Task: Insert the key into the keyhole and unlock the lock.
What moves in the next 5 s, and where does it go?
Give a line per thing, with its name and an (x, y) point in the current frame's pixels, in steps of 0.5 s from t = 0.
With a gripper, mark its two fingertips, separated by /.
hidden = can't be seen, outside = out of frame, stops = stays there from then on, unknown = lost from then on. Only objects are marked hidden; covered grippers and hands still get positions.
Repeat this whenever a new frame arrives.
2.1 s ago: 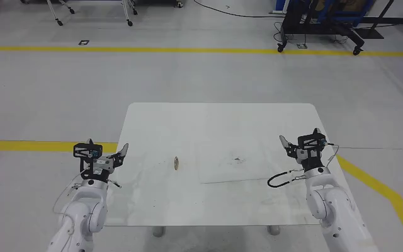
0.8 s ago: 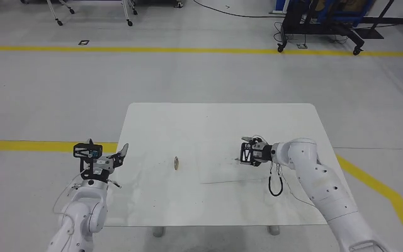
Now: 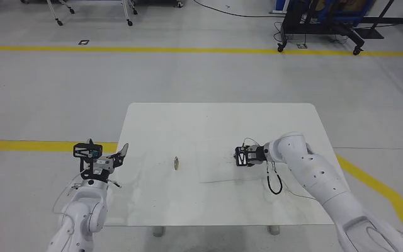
small metal key: (236, 157) (237, 157) (237, 157) (237, 157) (237, 157) (236, 157) (234, 157) (233, 157) (227, 150) (222, 144) (224, 143)
robot's left gripper: (90, 141)/(131, 145) (90, 141)/(131, 145) (120, 139)/(157, 156) (153, 139)/(181, 165) (194, 137)/(211, 168) (200, 140)/(217, 169) (201, 142)/(218, 169) (200, 129)/(223, 156) (186, 130)/(208, 162) (207, 130)/(214, 164) (205, 132)/(212, 163)
robot's right gripper: (235, 159)/(235, 158) (236, 158)/(236, 158) (236, 158)/(236, 158) (236, 158)/(236, 158) (236, 158)/(236, 158) (236, 158)/(236, 158) (235, 157)/(235, 157) (232, 158)/(232, 158) (225, 146)/(225, 146) stops

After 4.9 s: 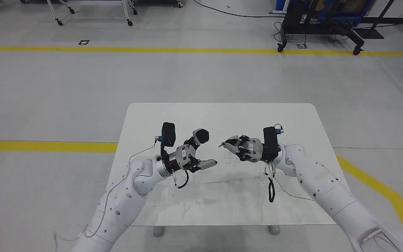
small metal key: (222, 145) (231, 135) (220, 137) (219, 135) (218, 135) (218, 138) (220, 143) (222, 148) (222, 151) (222, 151) (231, 141)
robot's left gripper: (207, 132)/(215, 166) (202, 131)/(210, 162) (212, 132)/(213, 149) (214, 135)/(215, 144) (216, 139)/(216, 140) (213, 137)/(213, 137) (213, 143)/(213, 143) (219, 151)/(220, 151) (221, 153)/(221, 153) (220, 152)/(220, 152) (206, 135)/(214, 156)
robot's right gripper: (223, 144)/(223, 143) (234, 133)/(234, 133) (223, 134)/(223, 134) (222, 131)/(222, 131) (220, 133)/(220, 133) (221, 139)/(219, 129) (226, 155)/(228, 127) (222, 162)/(224, 145) (223, 155)/(224, 147) (223, 152)/(223, 152) (230, 145)/(230, 145)

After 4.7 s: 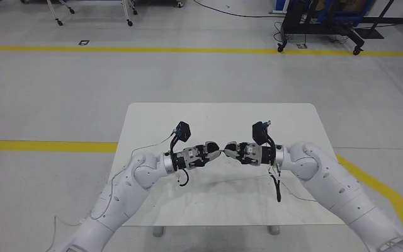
small metal key: (222, 151) (237, 135) (244, 126) (246, 124) (246, 124) (246, 124) (246, 124) (246, 124) (238, 117) (231, 112) (227, 111)
brass padlock: hidden (176, 163) (176, 163) (176, 163) (176, 163) (176, 163) (181, 160) (187, 157) (196, 146) (206, 138) (209, 133)
robot's left gripper: (219, 149)/(221, 153) (188, 135)/(204, 162) (155, 161)/(186, 180) (163, 158)/(189, 168) (169, 157)/(183, 162) (175, 161)/(176, 161) (176, 159)/(177, 159) (186, 152)/(187, 152) (200, 145)/(200, 145) (205, 131)/(205, 131) (210, 123)/(210, 123)
robot's right gripper: (223, 151)/(223, 151) (237, 139)/(237, 139) (247, 125)/(247, 125) (247, 125)/(247, 125) (247, 125)/(247, 125) (247, 125)/(247, 125) (247, 125)/(247, 125) (247, 125)/(247, 125) (238, 120)/(238, 120) (235, 112)/(235, 112) (228, 111)/(228, 111)

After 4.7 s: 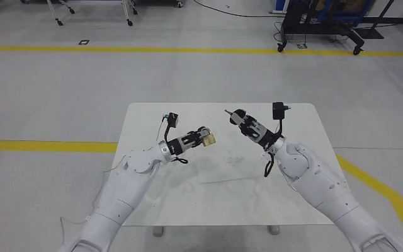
small metal key: (229, 112) (225, 111) (222, 109) (221, 109) (225, 113) (229, 117) (225, 118) (221, 120) stops
brass padlock: (208, 137) (209, 130) (211, 122) (212, 116) stops
robot's left gripper: (210, 131)/(210, 131) (212, 118)/(212, 117) (214, 112)/(214, 111) (215, 108)/(215, 108) stops
robot's right gripper: (231, 113)/(231, 113) (223, 112)/(223, 111) (223, 111)/(223, 111) (224, 110)/(224, 110) (241, 119)/(241, 119) (232, 117)/(232, 117) (224, 119)/(224, 120) (222, 121)/(223, 121) stops

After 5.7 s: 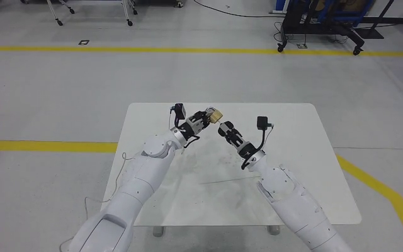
small metal key: (220, 122) (221, 121) (217, 118) (217, 118) (220, 121) (222, 123) (224, 124) (209, 127) (222, 152) stops
brass padlock: (214, 115) (217, 117) (212, 113) (212, 112) (216, 115) (218, 116) (219, 117) (211, 117) (218, 146) stops
robot's left gripper: (216, 109)/(216, 109) (219, 113)/(219, 112) (214, 107)/(214, 107) (214, 106)/(213, 105) (217, 108)/(217, 108) (220, 110)/(220, 110) (220, 109)/(220, 109) (215, 106)/(215, 106) (217, 140)/(218, 140) (211, 145)/(227, 142) (199, 112)/(218, 111)
robot's right gripper: (221, 123)/(221, 123) (221, 120)/(221, 121) (219, 119)/(228, 125) (221, 122)/(215, 136) (220, 121)/(217, 125) (220, 122)/(219, 122) (223, 122)/(223, 122) (241, 114)/(227, 131) (276, 112)/(259, 124) (275, 112)/(259, 124) (334, 98)/(301, 103)

